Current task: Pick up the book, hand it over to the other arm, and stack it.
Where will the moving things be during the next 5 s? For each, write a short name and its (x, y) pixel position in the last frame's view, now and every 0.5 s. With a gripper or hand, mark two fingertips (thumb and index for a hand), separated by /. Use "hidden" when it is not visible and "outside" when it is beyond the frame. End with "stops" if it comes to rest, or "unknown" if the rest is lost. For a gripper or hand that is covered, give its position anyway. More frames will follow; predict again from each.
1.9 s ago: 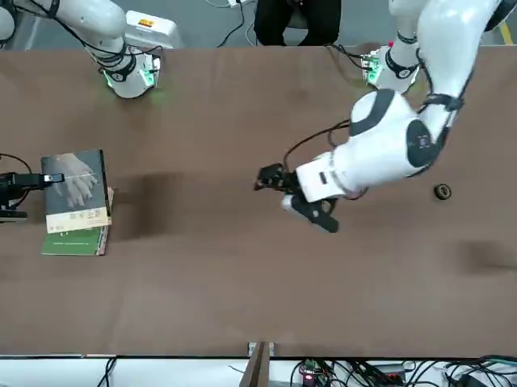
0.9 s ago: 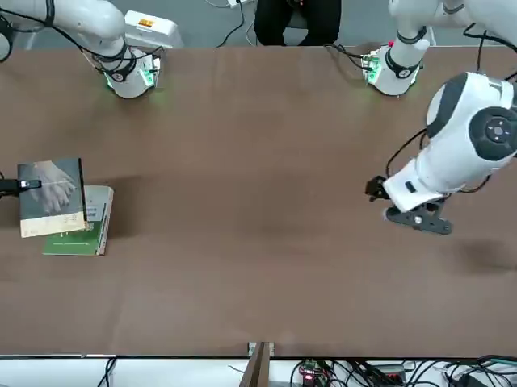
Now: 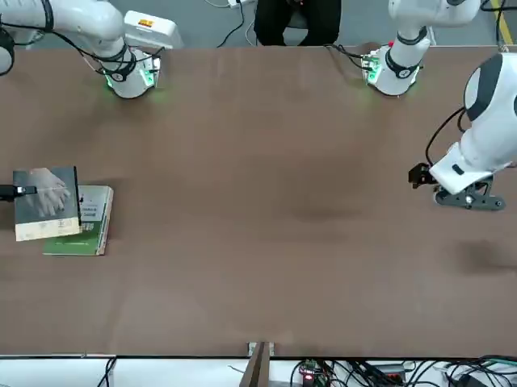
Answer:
dark book with hands on cover: (47, 204) (48, 214) (46, 219) (52, 219) (55, 217) (57, 217) (60, 218) (59, 219) (58, 221) stops
left gripper: (36, 190)/(39, 193) (39, 199)/(41, 202) (39, 204)/(41, 207) (44, 205)/(46, 207) (47, 204)/(49, 207) (49, 204)/(51, 207) (51, 205)/(53, 208) (51, 206)/(53, 209) (51, 207)/(53, 210) stops
right gripper: (436, 199)/(486, 205) (457, 173)/(507, 177) (473, 146)/(515, 148) outside outside outside outside outside outside outside outside

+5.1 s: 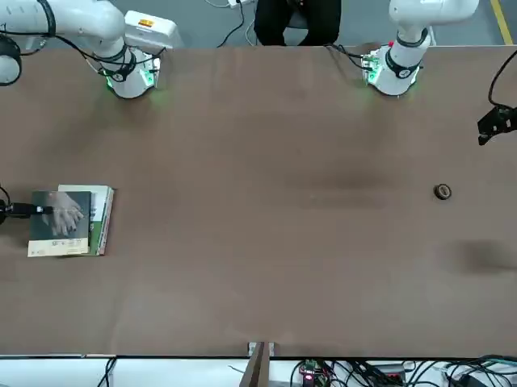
left gripper: (53, 210)/(54, 213) (54, 210)/(56, 213) (55, 210)/(57, 213) (57, 210)/(59, 213) (58, 210)/(61, 213) (58, 210)/(61, 213) (59, 210)/(61, 213) (60, 210)/(62, 213) (60, 210)/(62, 213) (53, 207)/(60, 211) (36, 202)/(47, 208)

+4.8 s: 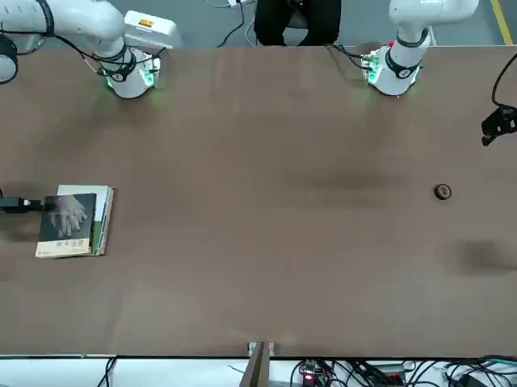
left gripper: (44, 203)/(55, 209) (23, 201)/(36, 206) (11, 204)/(22, 207) (3, 211)/(13, 211) (1, 216)/(11, 216) (10, 225)/(20, 226) (16, 230)/(26, 232) outside outside outside outside
hand on the left: outside outside outside outside outside outside outside outside (298, 8)/(294, 11) (301, 18)/(296, 21) (301, 23)/(296, 26)
hand on the right: outside outside outside outside outside outside outside outside (324, 0)/(330, 8) (321, 9)/(329, 19) (320, 17)/(328, 29)

